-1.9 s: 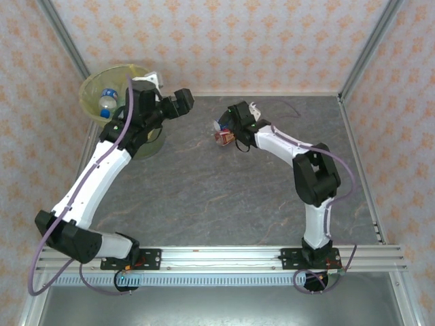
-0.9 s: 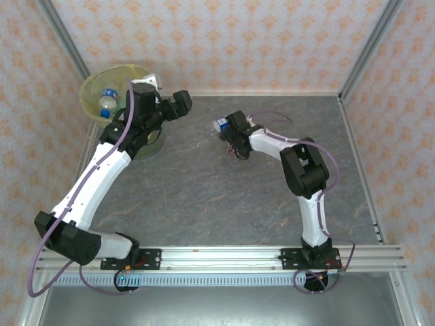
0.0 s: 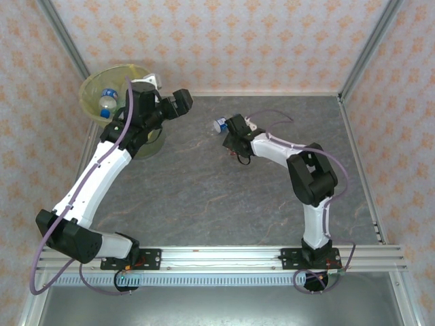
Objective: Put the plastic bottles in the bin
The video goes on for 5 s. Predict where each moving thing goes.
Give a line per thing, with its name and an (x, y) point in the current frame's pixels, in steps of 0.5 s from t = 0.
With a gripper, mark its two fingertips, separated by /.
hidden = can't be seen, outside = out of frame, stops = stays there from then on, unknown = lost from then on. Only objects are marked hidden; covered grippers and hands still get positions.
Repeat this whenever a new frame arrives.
red-labelled tea bottle: (235, 141) (233, 131) (223, 128) (217, 129) (217, 129) (192, 118) (150, 98) (124, 89) (121, 93) (119, 97) (120, 103)
left gripper: (190, 101)/(182, 93) (192, 98)/(183, 91) (207, 106)/(200, 98) (217, 112)/(213, 105) (220, 113)/(218, 108) (193, 103)/(190, 97) (146, 84)/(142, 78) (119, 74)/(112, 69) (119, 79)/(111, 74) (120, 83)/(110, 79) (121, 89)/(110, 87)
right gripper: (227, 143)/(241, 137) (225, 140)/(239, 133) (215, 141)/(229, 135) (209, 144)/(223, 137) (207, 144)/(223, 138) (208, 142)/(228, 135) (211, 136)/(238, 130) (212, 133)/(243, 128) stops

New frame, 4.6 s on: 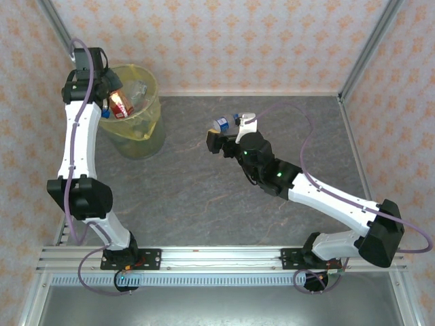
red-labelled tea bottle: (118, 101) (121, 104) (122, 104) (110, 110) stops
bin with yellow liner: (123, 112) (121, 113) (115, 115) stops
blue-capped water bottle: (107, 103) (105, 105) hidden hidden hidden hidden (94, 111) stops
left gripper: (119, 86)/(109, 83) (121, 90)/(110, 88) (126, 84)/(100, 86) (124, 76)/(94, 73) (129, 84)/(101, 81) (146, 78)/(120, 73) (201, 100)/(189, 92) (218, 114)/(210, 104) (224, 124)/(215, 112) (229, 132)/(220, 119) (229, 136)/(218, 123)
right gripper: (209, 134)/(240, 127) (209, 134)/(240, 127) (209, 134)/(240, 127) (209, 134)/(240, 127) (210, 133)/(241, 126) (216, 129)/(248, 123) (246, 122)/(277, 127) (254, 122)/(284, 129) stops

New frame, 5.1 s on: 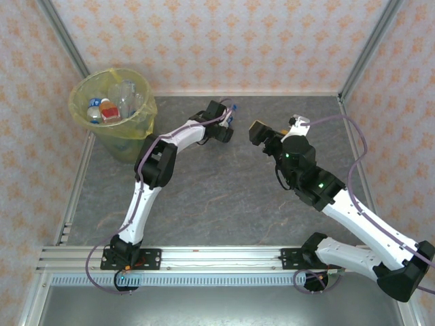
clear Pepsi bottle: (227, 120) (224, 120) (223, 117) (221, 117) (221, 116) (224, 115) (228, 114) (231, 114) (234, 115) (234, 118) (222, 132)
left gripper: (229, 137)/(217, 124) (228, 137)/(217, 128) (228, 132)/(217, 125) (225, 132)/(215, 125) (224, 133)/(214, 126) (227, 137)/(216, 127) (230, 140)/(218, 128) (227, 135)/(212, 124) (223, 130)/(205, 120) (221, 122)/(203, 113) (227, 106)/(220, 99)
right gripper: (254, 124)/(284, 131) (255, 124)/(285, 132) (257, 124)/(287, 132) (253, 125)/(283, 131) (246, 125)/(273, 128) (233, 123)/(252, 122) (220, 122)/(230, 115) (222, 122)/(233, 116) (225, 123)/(235, 117) (224, 127)/(234, 120) (214, 141)/(223, 135)

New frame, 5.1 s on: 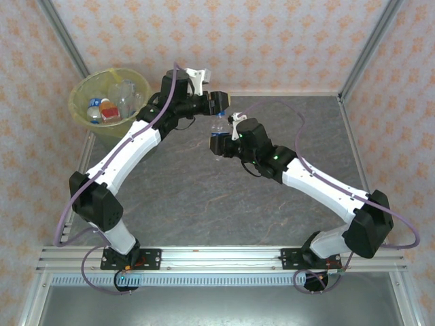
clear Pepsi bottle: (220, 135) (220, 135) (220, 135) (213, 129) (172, 104) (118, 93) (97, 91) (98, 87) (103, 84) (106, 84) (109, 86)
left gripper: (228, 103)/(224, 96) (229, 109)/(225, 102) (228, 113)/(226, 107) (219, 106)/(217, 101) (167, 81)/(163, 75) (104, 80)/(101, 73) (82, 85)/(82, 78) (84, 83)/(84, 76) (88, 82)/(89, 75) (97, 76)/(92, 70) (109, 68)/(92, 63)
right gripper: (211, 144)/(220, 138) (211, 144)/(220, 138) (212, 144)/(221, 138) (209, 141)/(230, 134) (215, 130)/(244, 125) (214, 130)/(244, 125) (211, 130)/(240, 124) (208, 129)/(236, 124) stops

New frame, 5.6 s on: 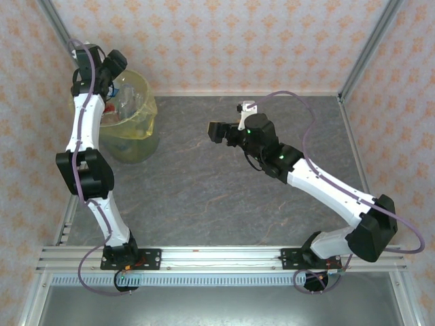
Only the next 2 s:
left gripper: (123, 59)/(93, 54) (126, 62)/(96, 57) (140, 83)/(110, 79) (148, 141)/(117, 138) (141, 157)/(110, 163)
right gripper: (209, 127)/(237, 123) (216, 125)/(244, 123) (239, 125)/(269, 126) (270, 137)/(305, 144) (290, 154)/(325, 168)

